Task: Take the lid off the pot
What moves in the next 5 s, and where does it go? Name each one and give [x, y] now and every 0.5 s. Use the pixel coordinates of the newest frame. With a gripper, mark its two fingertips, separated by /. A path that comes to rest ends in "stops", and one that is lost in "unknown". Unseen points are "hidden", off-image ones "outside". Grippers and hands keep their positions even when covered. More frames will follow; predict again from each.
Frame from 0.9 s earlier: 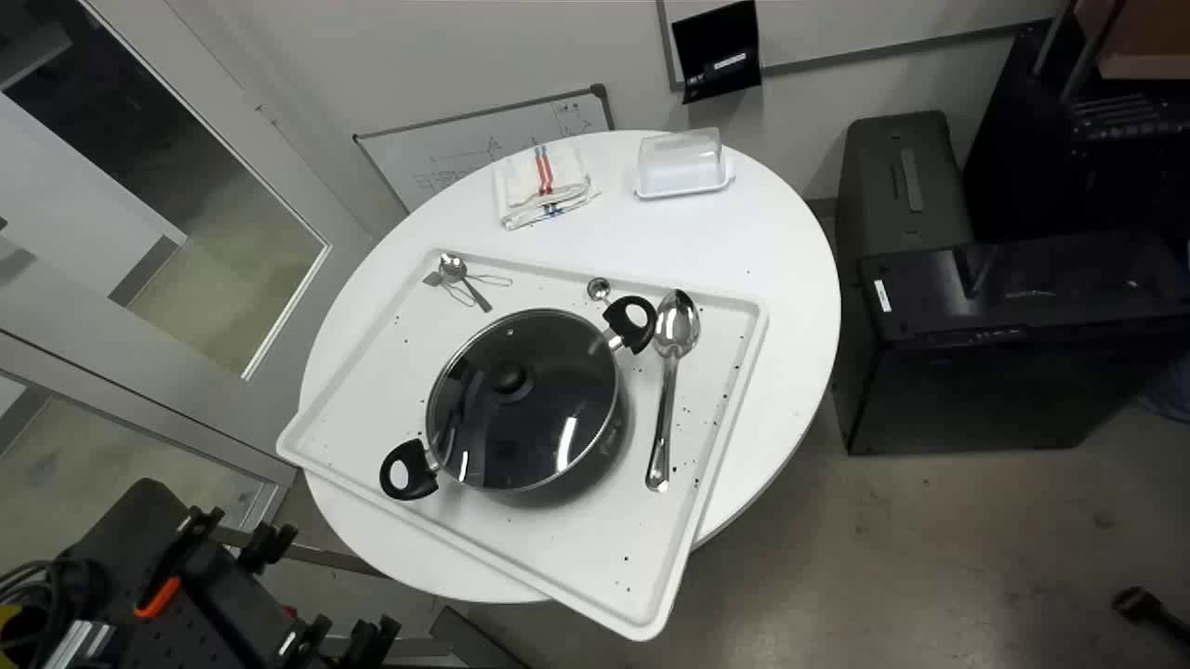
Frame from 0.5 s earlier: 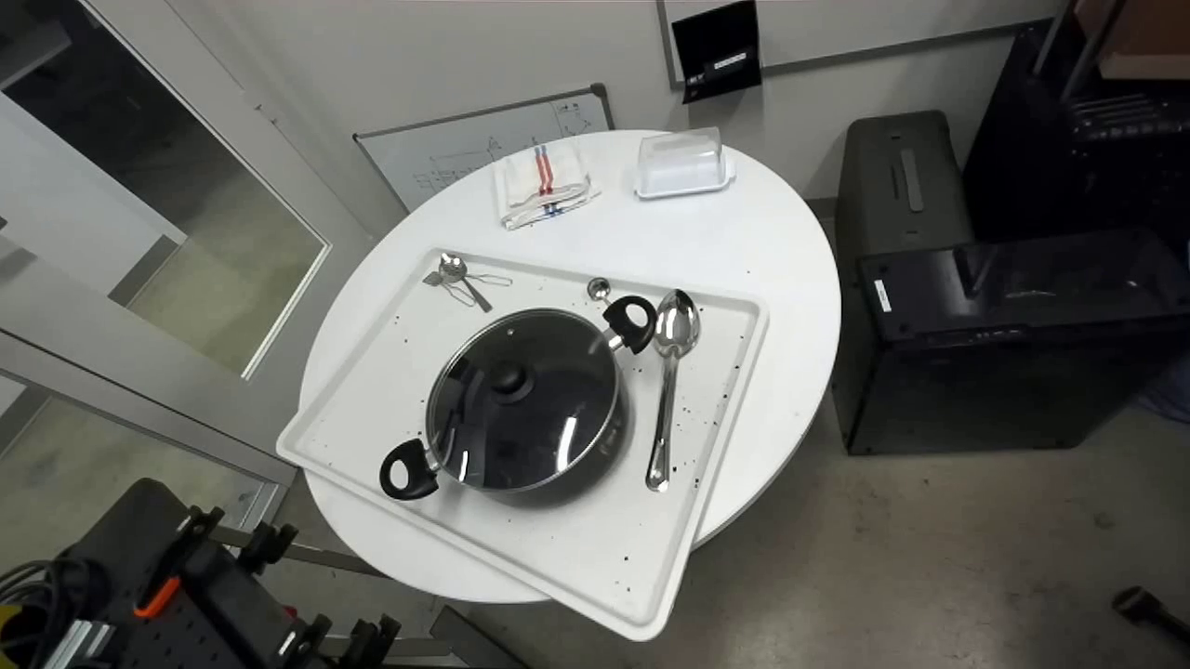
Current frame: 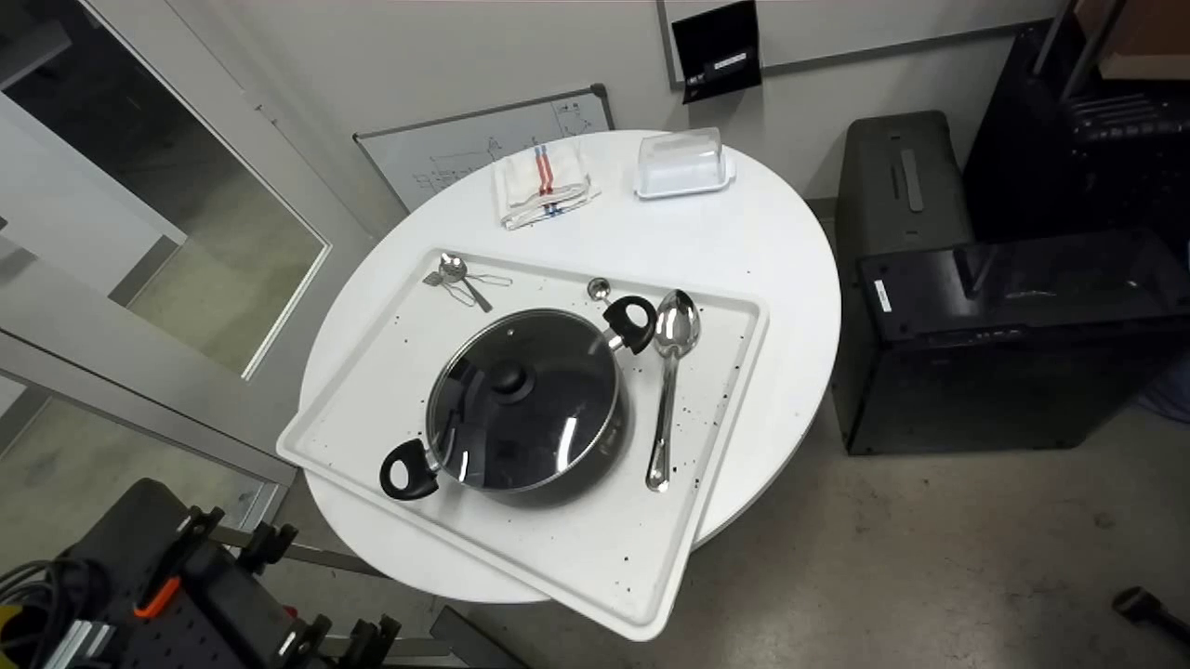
gripper: outside outside [53, 246]/[2, 230] [267, 331]/[200, 303] [390, 354]/[324, 327] [464, 368]/[400, 344] [511, 380]/[450, 358] [532, 385]/[473, 366] [539, 389]/[481, 371] [538, 390]/[489, 375] [530, 388]/[500, 379]

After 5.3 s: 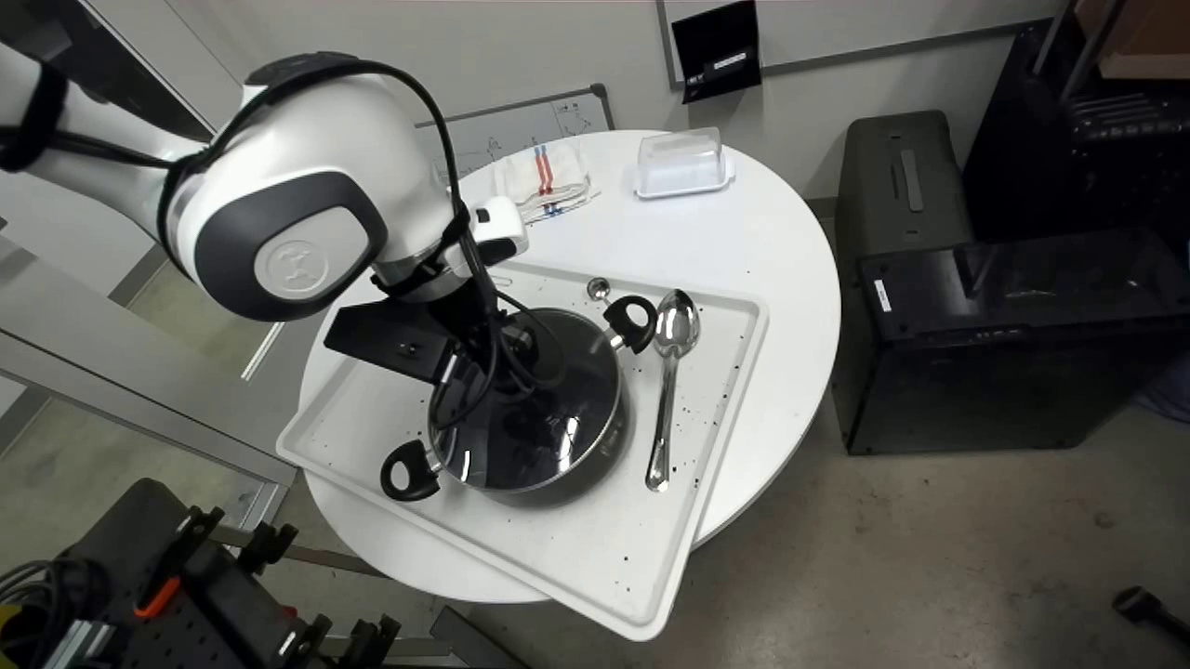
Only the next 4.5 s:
glass pot lid with black knob: [524, 398] [521, 391] [502, 370] [461, 366] [404, 359] [357, 360] [365, 375] [373, 390] [390, 386] [407, 382]
gripper: [530, 388]/[500, 379] [528, 379]/[497, 370] [504, 357]/[473, 349] [466, 350]/[434, 345] [407, 339]/[377, 341] [355, 339]/[327, 346] [346, 360]/[319, 368] [376, 371]/[350, 378] [406, 366]/[381, 373] [415, 366]/[391, 372]

